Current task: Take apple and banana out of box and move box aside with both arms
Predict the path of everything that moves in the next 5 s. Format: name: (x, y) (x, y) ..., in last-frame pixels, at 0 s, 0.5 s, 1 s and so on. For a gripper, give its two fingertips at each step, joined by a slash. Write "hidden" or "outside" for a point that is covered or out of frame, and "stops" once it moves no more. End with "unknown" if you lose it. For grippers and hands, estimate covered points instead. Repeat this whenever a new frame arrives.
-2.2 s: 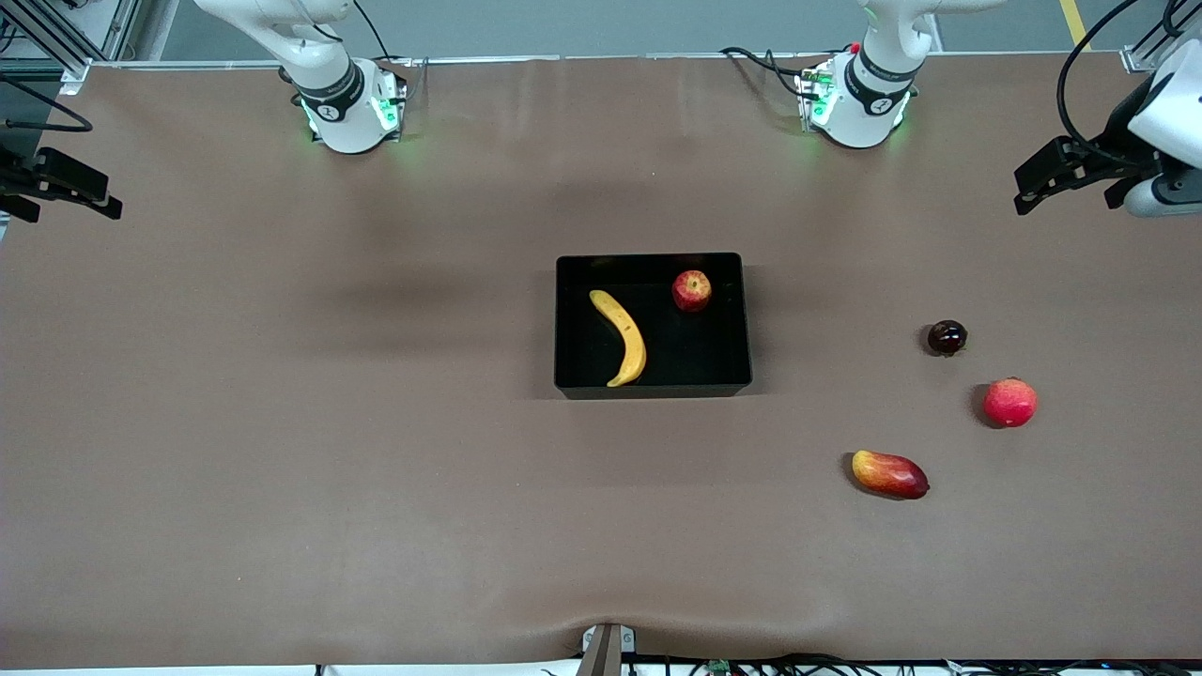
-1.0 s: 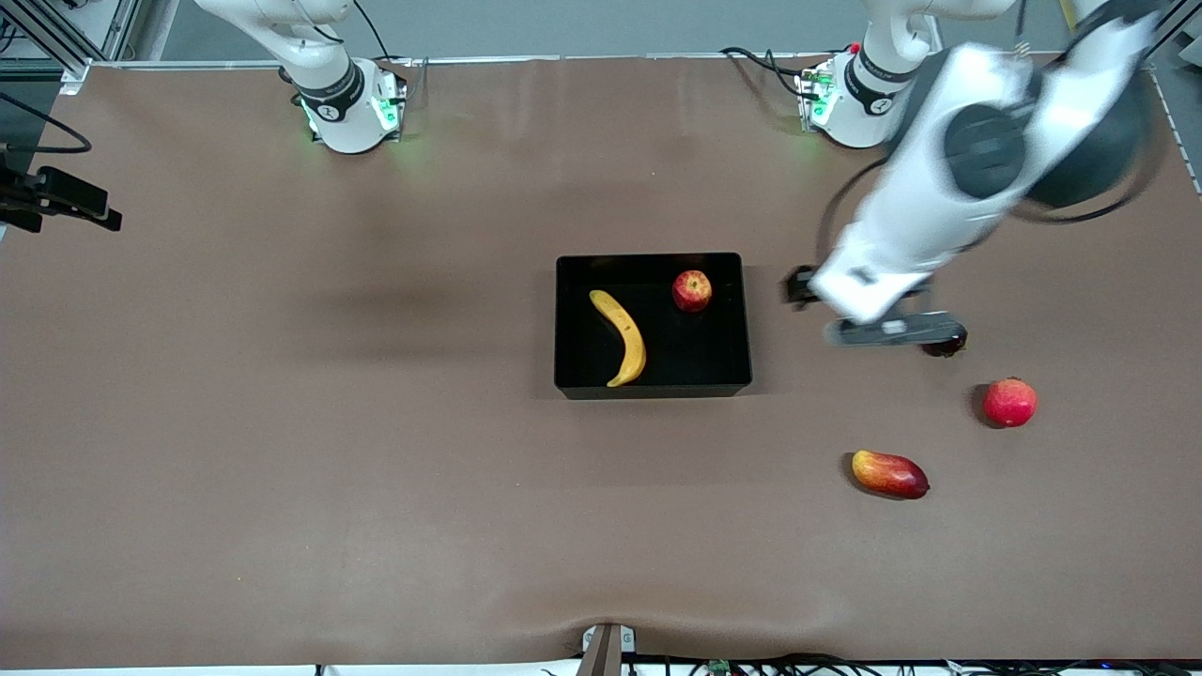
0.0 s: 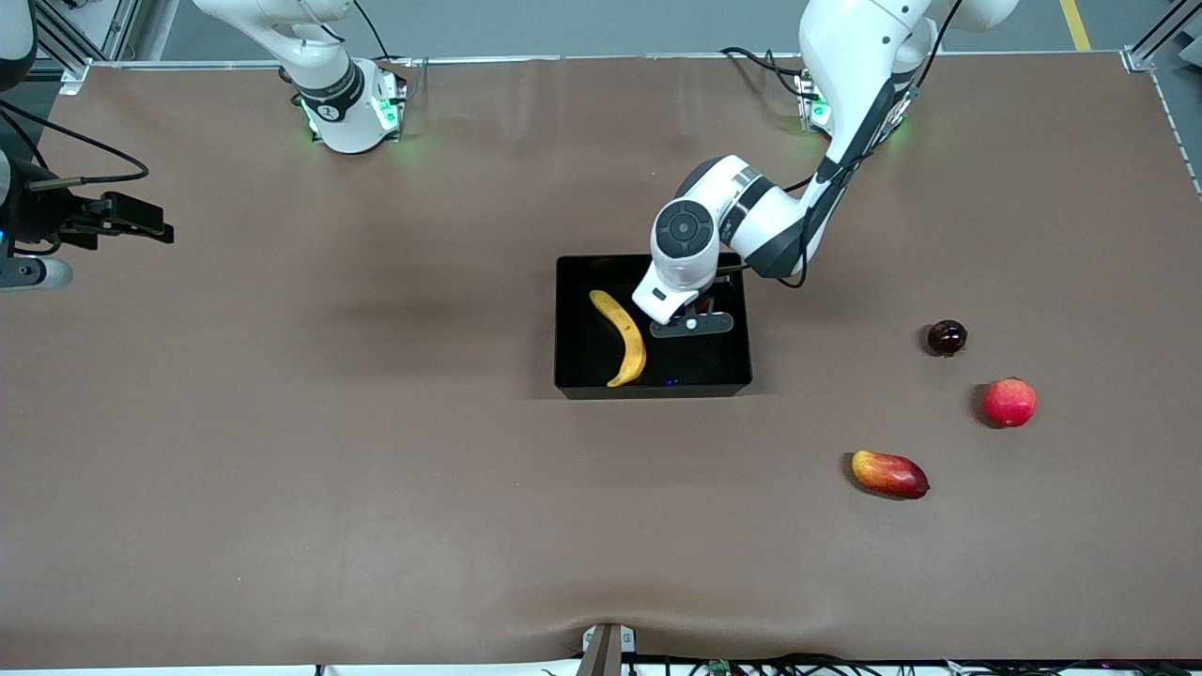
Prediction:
red apple: (691, 289) (693, 293) (699, 302) hidden (877, 372) (891, 382) (904, 392) (913, 398) stops
robot's left gripper: (662, 300)/(710, 295) (674, 296)/(711, 292) (672, 306)/(709, 302) (764, 332)/(809, 327) (861, 382)/(903, 374) (886, 405)/(925, 398) (893, 410)/(942, 403) (858, 391)/(919, 386) (677, 332)/(733, 325) (589, 322)/(638, 319) (597, 325)/(636, 320)
robot's right gripper: (100, 238)/(171, 232) (133, 235)/(204, 233) (139, 235)/(210, 233) (191, 251)/(258, 247) (250, 259)/(316, 258) (255, 261)/(321, 259) (264, 261)/(331, 260) (266, 263)/(333, 262) (267, 263)/(333, 262) (276, 261)/(342, 260) (280, 260)/(346, 259)

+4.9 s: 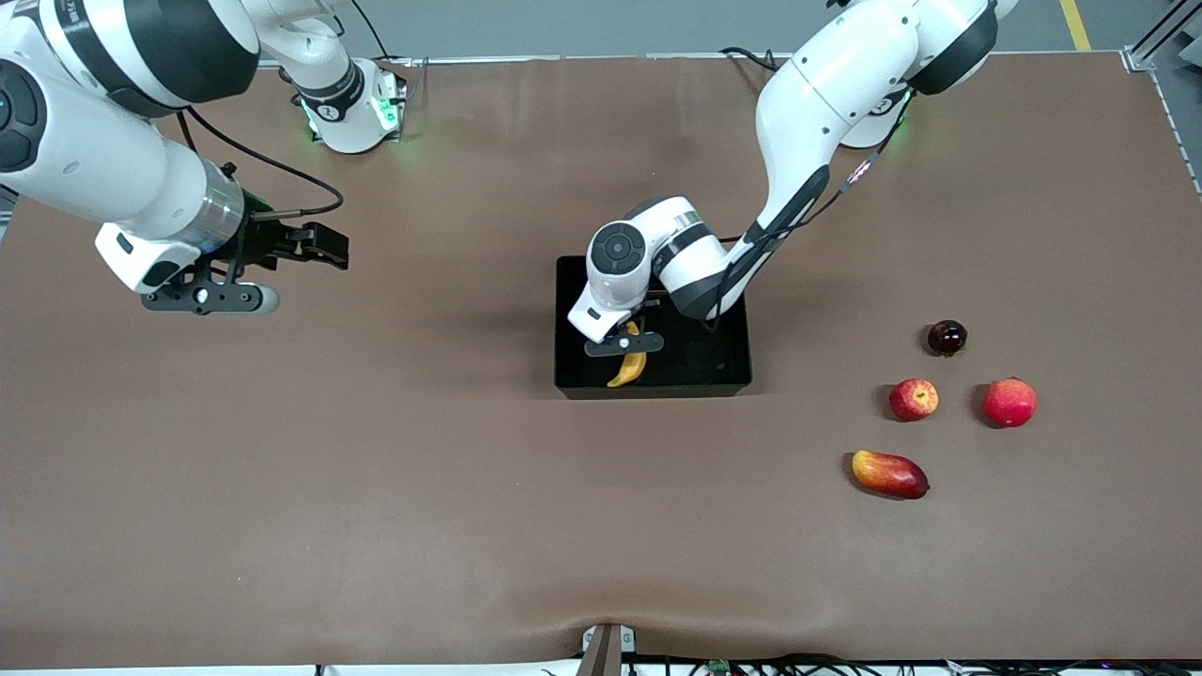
yellow banana: (624, 338) (659, 347) (694, 356) (748, 371) (914, 425) (982, 468) (954, 473) stops
black box: (652, 325) (652, 325) (652, 325) (652, 325) (652, 325) (652, 325) (652, 325) (657, 327) (581, 344) (463, 346) (330, 343)
robot's left gripper: (596, 323)/(641, 319) (600, 324)/(617, 322) (619, 317)/(639, 313) (738, 353)/(760, 347) (917, 423)/(940, 420) (983, 462)/(1005, 463) (949, 465)/(969, 464) (955, 477)/(1006, 474) (1024, 498)/(1091, 491) (1077, 417)/(1153, 403) (1070, 305)/(1146, 290)
robot's right gripper: (279, 260)/(346, 259) (293, 258)/(360, 258) (307, 261)/(373, 261) (367, 294)/(430, 293) (444, 317)/(502, 314) (528, 316)/(579, 316) (557, 317)/(578, 317) (563, 318)/(566, 318) (488, 322)/(492, 323) (370, 317)/(374, 318) (230, 318)/(233, 318)

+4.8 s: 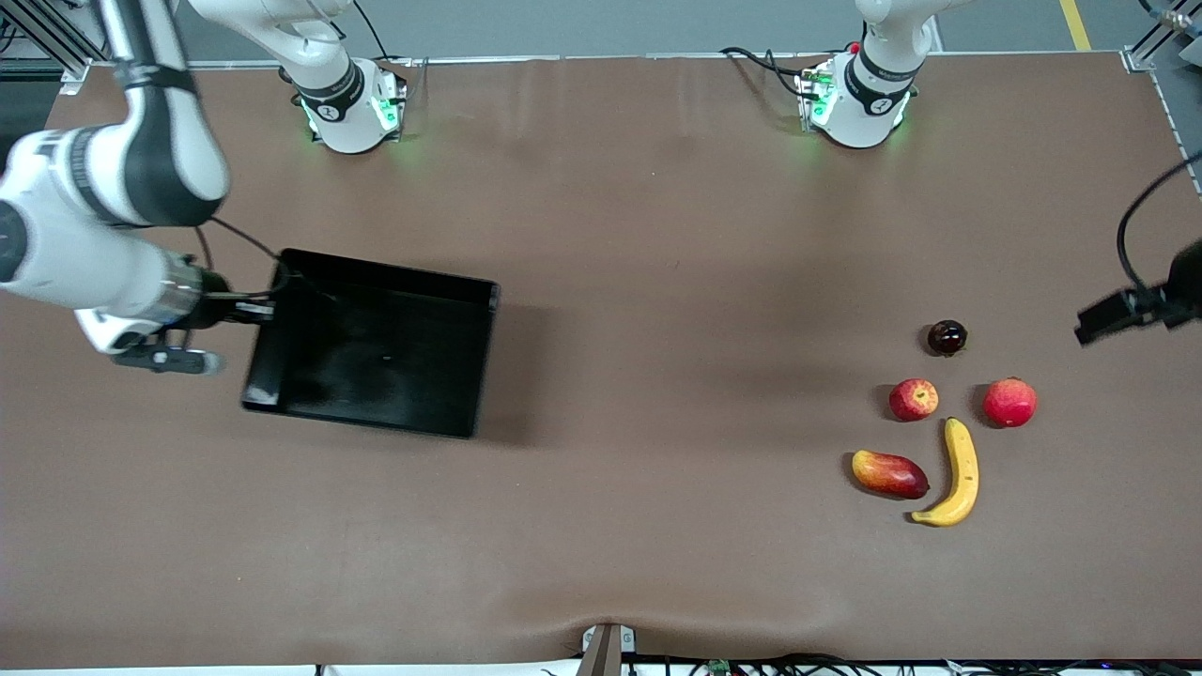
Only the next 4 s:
black box: (372, 344) (263, 342) (241, 351) (245, 351) stops
robot's left gripper: (1082, 340)/(1160, 325) (1041, 279)/(1114, 266) (1029, 248)/(1104, 237) (1038, 235)/(1113, 224) (1036, 228)/(1111, 218) (1035, 219)/(1112, 210) (1039, 203)/(1117, 193) stops
robot's right gripper: (273, 318)/(276, 319) (168, 320)/(171, 320) (151, 332)/(154, 333) (161, 339)/(167, 339) (92, 365)/(135, 354) (103, 367)/(168, 358) (77, 254)/(153, 253) (56, 188)/(136, 186) (69, 197)/(147, 195)

